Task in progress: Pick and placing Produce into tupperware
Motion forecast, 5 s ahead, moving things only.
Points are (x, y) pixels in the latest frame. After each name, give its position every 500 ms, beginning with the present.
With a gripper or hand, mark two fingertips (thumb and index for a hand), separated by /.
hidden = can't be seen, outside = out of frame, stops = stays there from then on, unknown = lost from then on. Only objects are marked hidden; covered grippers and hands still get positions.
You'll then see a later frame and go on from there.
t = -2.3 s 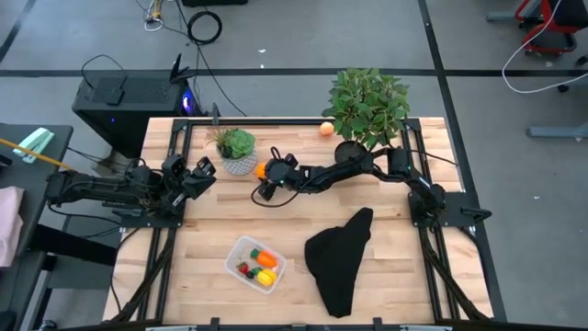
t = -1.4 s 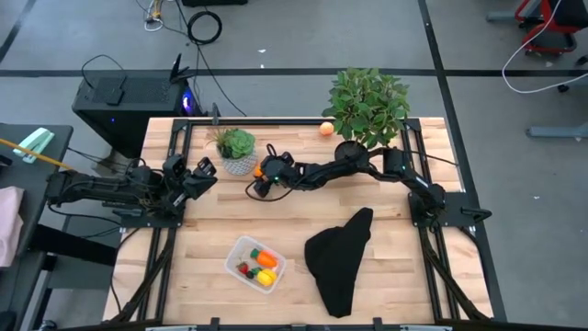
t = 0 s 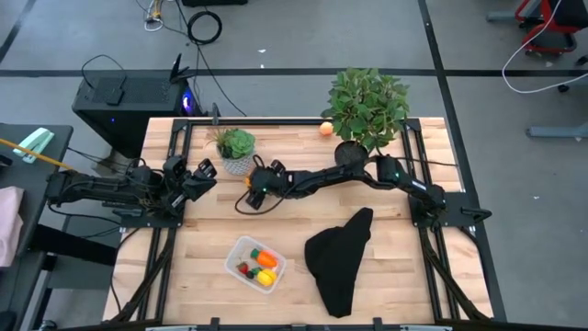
orange fruit: (254, 182) (244, 195) (251, 199) (259, 231) (258, 246) (253, 250) (247, 254) (253, 258) (251, 263) (252, 263) (257, 260)
clear tupperware with produce: (255, 265) (255, 265) (255, 265) (255, 265) (255, 265) (255, 265) (255, 265) (257, 258) (258, 253) stops
robot's right gripper: (249, 186)/(257, 176) (241, 202)/(249, 190) (246, 206)/(255, 193) (253, 240)/(262, 225) (254, 257)/(264, 243) (244, 265)/(253, 252) (242, 264)/(250, 252) (245, 270)/(255, 261) (244, 273)/(254, 262) (244, 270)/(254, 258) (249, 266)/(257, 250)

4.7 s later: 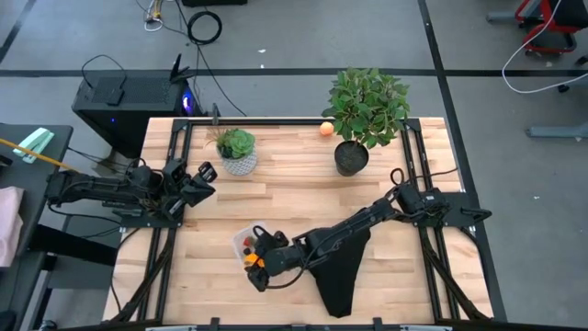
orange fruit: (254, 261) (259, 259) (264, 264) (270, 265) stops
robot's right gripper: (245, 269)/(254, 255) (254, 268)/(259, 251) (257, 274)/(259, 254) (261, 258)/(266, 239) (304, 231)/(307, 228) (351, 230)/(351, 229) (364, 204)/(364, 204) (387, 176)/(387, 176) (381, 172)/(381, 172) (369, 116)/(369, 116) (351, 109)/(351, 109)

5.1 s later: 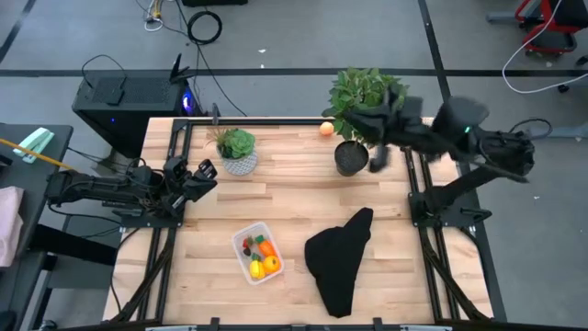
robot's right gripper: (342, 111)/(342, 111) (361, 89)/(361, 89) (384, 26)/(384, 26) (376, 16)/(376, 16) (388, 38)/(388, 38) (404, 63)/(404, 63) (412, 55)/(412, 55) (410, 59)/(410, 59) (401, 67)/(401, 67) (400, 64)/(400, 64) (409, 53)/(409, 53)

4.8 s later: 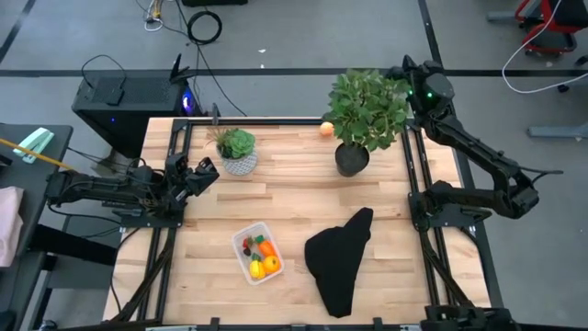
leafy plant in black pot: (365, 120) (365, 119) (365, 119) (365, 119) (365, 119) (365, 119) (365, 119) (365, 119) (348, 125) (375, 119) (375, 120)
robot's right gripper: (406, 56)/(406, 56) (415, 47)/(415, 47) (422, 37)/(422, 37) (447, 72)/(447, 72) (446, 117)/(446, 117) (430, 135)/(430, 135) (423, 125)/(423, 125) (420, 136)/(420, 136) (377, 123)/(377, 123) (395, 108)/(395, 108) (394, 110)/(394, 110)

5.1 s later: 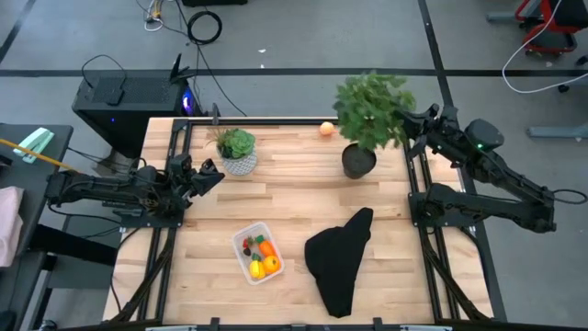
robot's right gripper: (393, 111)/(393, 111) (401, 104)/(401, 104) (434, 94)/(434, 94) (419, 80)/(419, 80) (390, 113)/(390, 113) (396, 131)/(394, 128) (385, 135)/(384, 133) (386, 134)/(384, 133) (385, 149)/(383, 146) (407, 171)/(405, 164) (373, 190)/(367, 173)

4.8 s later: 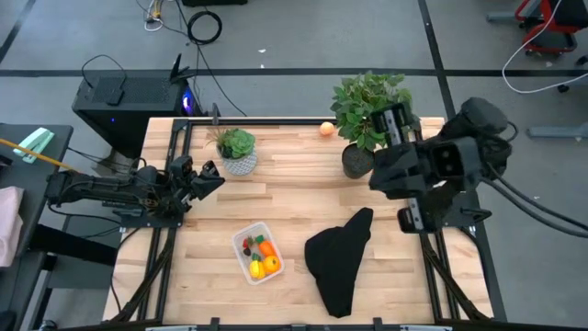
hand on the left: outside outside outside outside outside outside outside (270, 327)/(261, 313) (262, 316)/(250, 288) (286, 299)/(275, 279) (307, 298)/(294, 279)
robot's left gripper: (225, 180)/(223, 182) (225, 178)/(223, 181) (224, 177)/(222, 180) (230, 170)/(228, 175) (246, 151)/(247, 158) (293, 125)/(296, 139) (307, 102)/(312, 116) (296, 17)/(302, 31) (286, 15)/(292, 22) (295, 58)/(302, 63) (310, 84)/(317, 86)
robot's right gripper: (376, 185)/(375, 182) (332, 184)/(329, 151) (333, 167)/(338, 149) (347, 194)/(353, 180) (353, 209)/(360, 197) (360, 225)/(366, 213) (368, 236)/(374, 225) (369, 235)/(374, 223) (368, 228)/(375, 217) (365, 230)/(372, 221) (360, 224)/(367, 216)

